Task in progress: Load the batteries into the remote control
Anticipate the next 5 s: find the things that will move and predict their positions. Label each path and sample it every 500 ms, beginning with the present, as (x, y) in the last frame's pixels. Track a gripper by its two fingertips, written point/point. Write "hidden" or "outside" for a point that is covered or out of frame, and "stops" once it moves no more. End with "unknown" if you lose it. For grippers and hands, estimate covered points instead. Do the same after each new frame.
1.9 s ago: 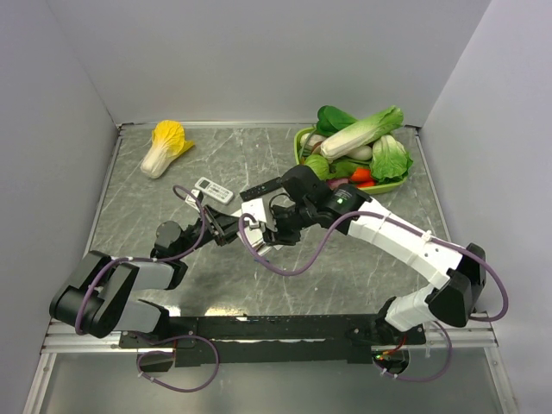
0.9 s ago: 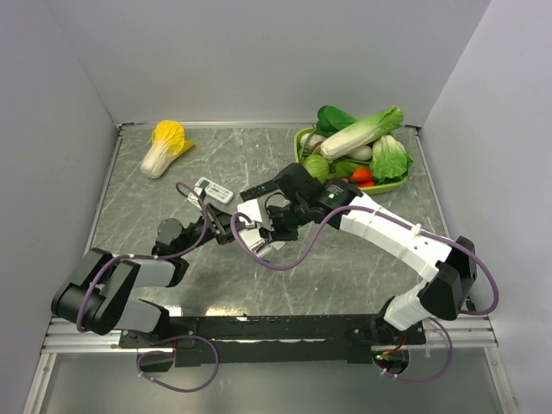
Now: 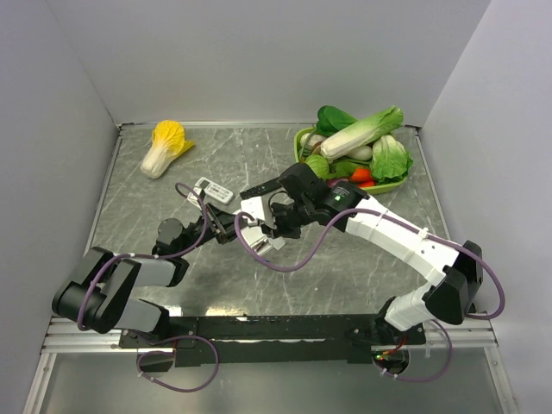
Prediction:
robot's right gripper: (268, 235)/(268, 235) (268, 241)/(267, 235) (265, 245)/(263, 238) (264, 247)/(262, 241) (265, 245)/(265, 244) (266, 243)/(266, 242) (270, 241)/(269, 240) (267, 242)/(266, 241) stops

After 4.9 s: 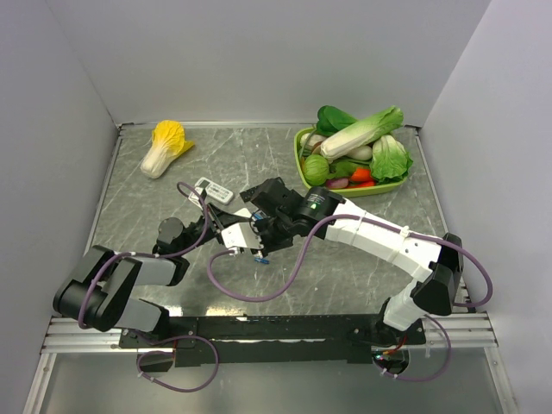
robot's right gripper: (266, 244)/(266, 243) (264, 245)/(264, 244) (264, 245)/(263, 244) (263, 245)/(263, 243) (263, 244)/(262, 243) (261, 244)/(261, 243) (261, 246)/(260, 245) (258, 246)/(257, 243) (253, 249)/(247, 235) (249, 250)/(243, 219) (260, 244)/(270, 223)

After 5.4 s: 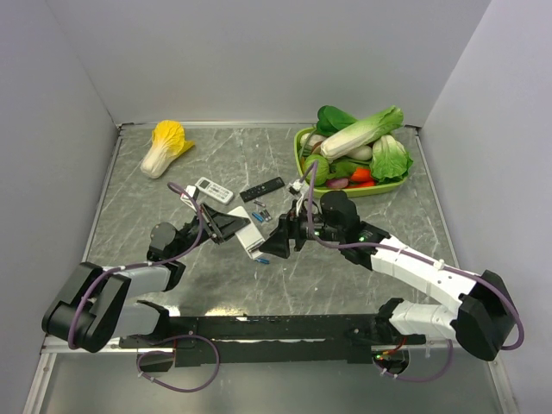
white remote with open battery compartment: (248, 233) (248, 232) (247, 231) (247, 230) (246, 229) (244, 227) (242, 228) (242, 230) (238, 229) (232, 220) (228, 215)
dark battery: (256, 248) (255, 247) (255, 246) (255, 245) (254, 243) (252, 242) (248, 243) (248, 246) (246, 246) (242, 236) (239, 230)
robot's left gripper: (249, 221)/(249, 220) (249, 220)/(249, 219) (249, 220)/(248, 218) (249, 220)/(249, 218) (249, 218)/(248, 216) (247, 215)/(246, 214) (246, 214)/(246, 213) (245, 212)/(245, 211) (243, 215)/(242, 214) (233, 204)/(232, 204) (227, 197)/(226, 197)
robot's right gripper: (260, 246)/(269, 235) (261, 241)/(267, 233) (261, 239)/(266, 234) (261, 241)/(263, 238) (260, 240)/(262, 238) (257, 237)/(258, 236) (254, 240)/(256, 238) (250, 235)/(254, 232) (256, 227)/(265, 219) (254, 233)/(262, 228) (247, 227)/(253, 223)

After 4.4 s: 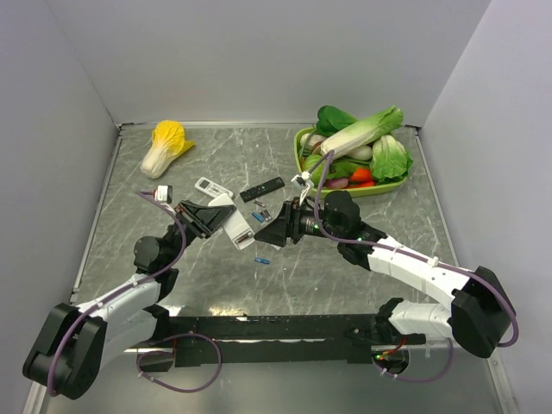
white remote with open battery compartment: (232, 221) (228, 216) (226, 213) (233, 210) (246, 211) (251, 215) (250, 220) (248, 222) (245, 221) (241, 218) (240, 217)
dark battery: (242, 237) (239, 231) (238, 228) (247, 224) (262, 223) (268, 225) (267, 229) (265, 229) (262, 225) (259, 217) (259, 215)
robot's left gripper: (235, 205)/(234, 205) (227, 198)/(227, 197) (226, 197)/(226, 196) (223, 201)/(221, 200) (227, 203)/(231, 205) (236, 209)/(238, 213) (246, 218)/(246, 222) (246, 221)/(246, 223) (246, 222)/(246, 223) (240, 216)/(240, 216) (239, 215)/(240, 215)
robot's right gripper: (255, 235)/(263, 230) (247, 226)/(254, 223) (246, 226)/(246, 225) (253, 226)/(253, 226) (272, 217)/(273, 217) (276, 223)/(276, 222) (272, 225)/(272, 224) (270, 225)/(271, 224) (269, 223)/(270, 220) (265, 202)/(273, 191) (262, 208)/(267, 196)

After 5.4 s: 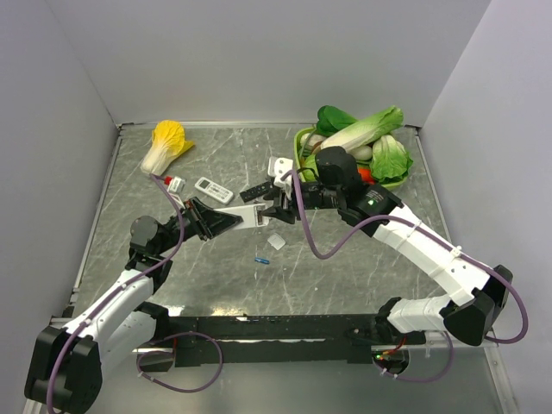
white remote with open battery compartment: (241, 217) (241, 218) (241, 218) (241, 218) (241, 219) (241, 219) (241, 220) (239, 221) (236, 221) (225, 228) (216, 237)
dark battery: (260, 216) (260, 217) (260, 217) (260, 217) (260, 218) (260, 219) (260, 220) (258, 220) (255, 220) (242, 225) (231, 232)
robot's left gripper: (240, 216)/(241, 217) (241, 218)/(241, 218) (241, 217)/(241, 218) (241, 217)/(241, 218) (241, 218)/(242, 219) (241, 218)/(242, 219) (241, 218)/(242, 219) (240, 219)/(240, 219) (237, 220)/(238, 220) (225, 222)/(226, 222) (215, 236)/(217, 235)
robot's right gripper: (261, 213)/(263, 199) (261, 214)/(261, 205) (261, 214)/(261, 206) (260, 213)/(260, 206) (261, 215)/(261, 206) (260, 215)/(260, 207) (259, 212)/(259, 212) (254, 217)/(254, 217) (251, 227)/(251, 221) (266, 211)/(277, 186) (260, 215)/(277, 201)

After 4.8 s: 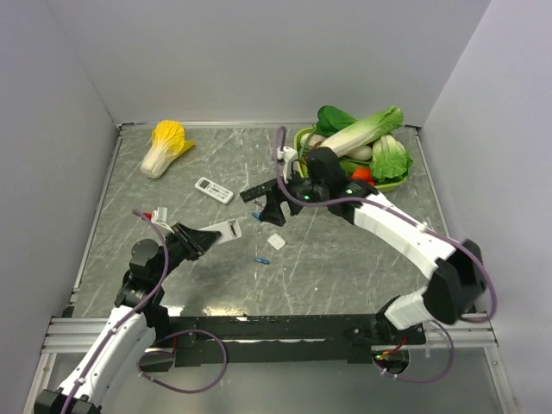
white remote with open battery compartment: (217, 234) (215, 239) (214, 241) (215, 241) (217, 238) (223, 231) (226, 223) stops
dark battery: (232, 229) (230, 235) (229, 237) (229, 238) (232, 234) (239, 226) (242, 219) stops
dark battery: hidden (267, 215) (267, 215) (268, 215) (271, 213) (274, 207) (260, 224) (250, 222) (247, 219) stops
robot's left gripper: (216, 233)/(219, 232) (213, 242)/(215, 240) (212, 241)/(215, 240) (213, 241)/(215, 240) (214, 238)/(217, 236) (222, 230)/(224, 229) (225, 223)/(226, 222) stops
robot's right gripper: (260, 217)/(275, 199) (264, 210)/(277, 203) (269, 213)/(273, 211) (270, 217)/(273, 216) (276, 217)/(276, 217) (275, 206)/(275, 206) (261, 224)/(261, 224) (253, 225)/(253, 225) stops

